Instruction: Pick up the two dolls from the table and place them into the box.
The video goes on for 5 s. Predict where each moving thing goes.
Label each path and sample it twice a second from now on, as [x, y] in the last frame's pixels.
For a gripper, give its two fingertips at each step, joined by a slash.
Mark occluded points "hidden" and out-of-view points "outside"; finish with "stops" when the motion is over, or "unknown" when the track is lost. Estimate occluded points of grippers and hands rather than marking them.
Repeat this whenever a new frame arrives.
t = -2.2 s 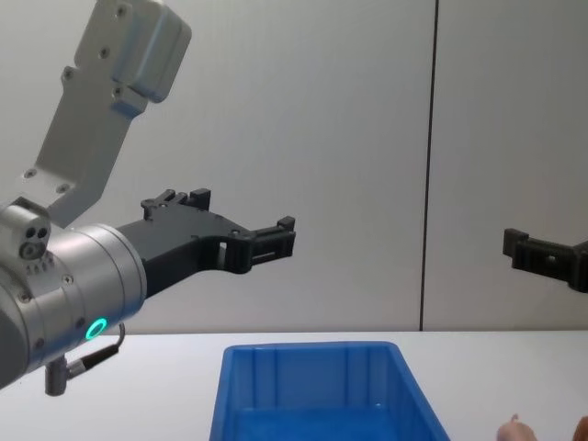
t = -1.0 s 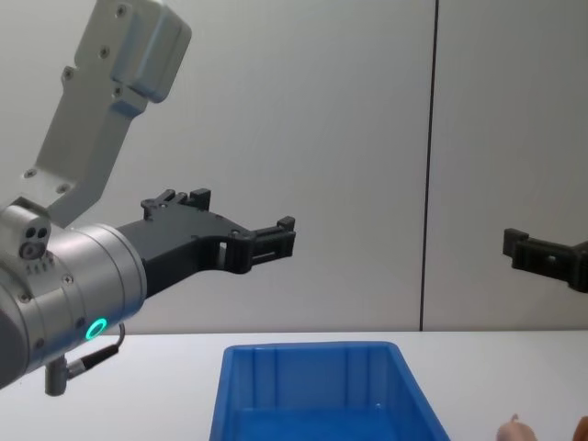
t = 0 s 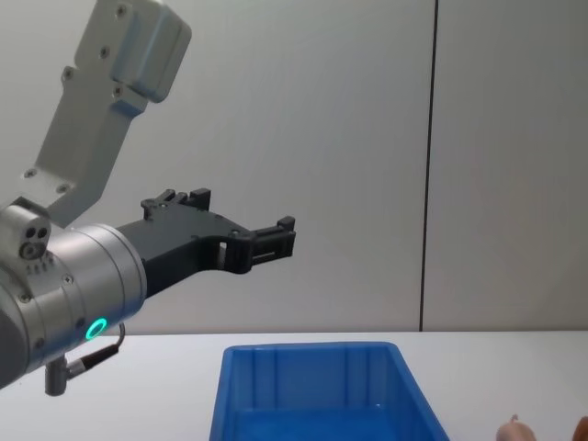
brown toy lion: [582, 432] [582, 432] [582, 431] [581, 431] [578, 430] [573, 428] [566, 394] [559, 336] [540, 275] [472, 223] [416, 239]
robot's right gripper: outside outside outside outside outside outside outside [558, 399]/outside [522, 304]/[551, 291] [447, 245]/[475, 234] [392, 261]/[419, 254]

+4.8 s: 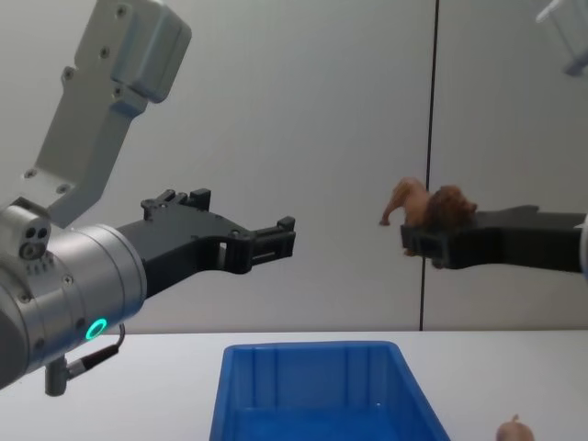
brown toy lion: [430, 216] [395, 273] [374, 358] [364, 438] stops
robot's right gripper: [409, 246]/[436, 237] [377, 303]/[404, 296] [349, 348]/[388, 338] [329, 364]/[396, 347] [353, 301]/[420, 292] [426, 280]/[494, 281] [476, 328]/[549, 332] [528, 389]/outside outside outside outside

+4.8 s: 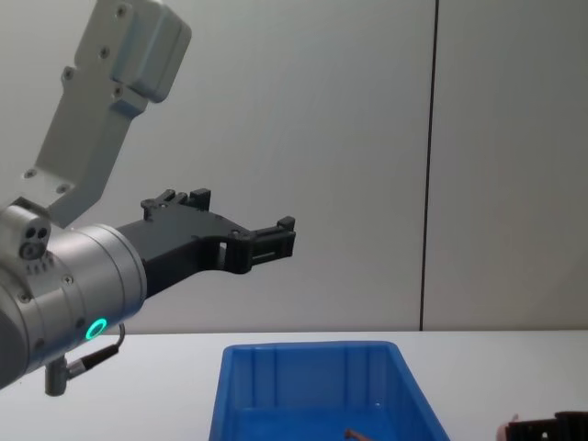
pink toy pig: [516, 434] [516, 434] [516, 434] [509, 434] [500, 425] [512, 394] [494, 370] [455, 350] [416, 329] [352, 412] [337, 422]
robot's right gripper: outside outside outside outside outside [490, 428]/[519, 426] [474, 340]/[501, 338] [419, 293]/[444, 292] [384, 327]/[408, 328] [355, 367]/[406, 370] [346, 359]/[412, 363]

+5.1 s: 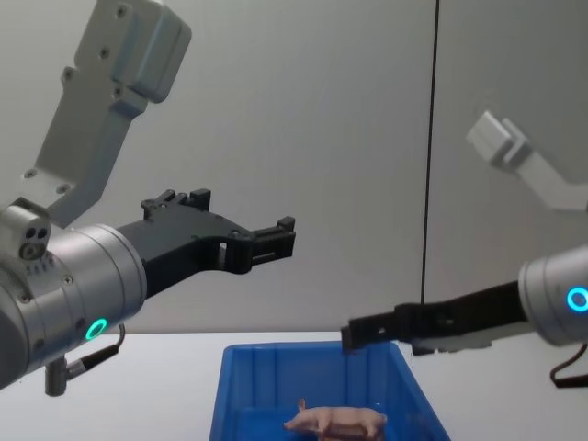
robot's left gripper: [206, 200]/[284, 228] [206, 200]/[284, 228] [206, 200]/[284, 228] [205, 198]/[283, 227] [157, 186]/[235, 214] [93, 217]/[176, 245] [79, 295]/[162, 322] [66, 363]/[148, 396] [49, 409]/outside [66, 432]/outside [71, 439]/outside
robot's right gripper: [348, 351]/[414, 355] [408, 307]/[473, 315] [485, 305]/[556, 312] [547, 298]/outside [568, 295]/outside [573, 294]/outside stops

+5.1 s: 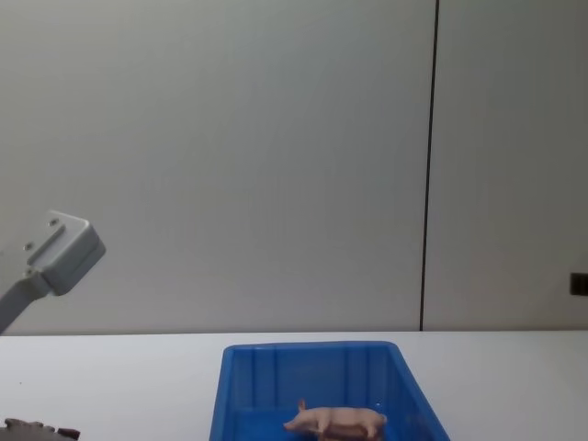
blue toy: hidden hidden hidden hidden [114, 435] [124, 378] [167, 276] [234, 216] [297, 237] [318, 269] [297, 356]
robot's left gripper: outside outside outside outside outside [114, 371]/[130, 377] [162, 256]/[175, 259] [230, 199]/[242, 201] [290, 220]/[302, 221] [312, 254]/[323, 255] [310, 262]/[344, 265]

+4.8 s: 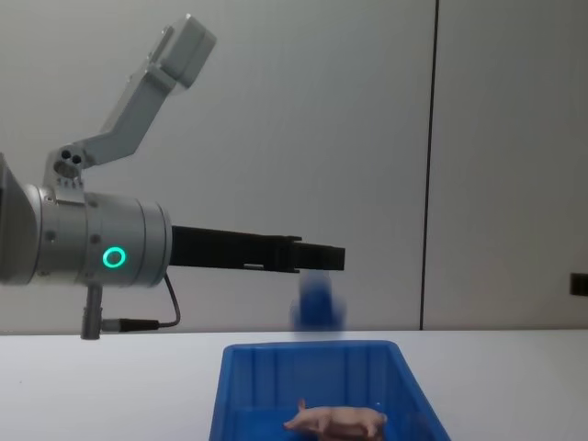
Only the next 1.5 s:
blue toy: [318, 307] [266, 430] stops
robot's left gripper: [313, 259]/[334, 261] [304, 262]/[352, 266] [265, 226]/[327, 233] [213, 174]/[278, 183]

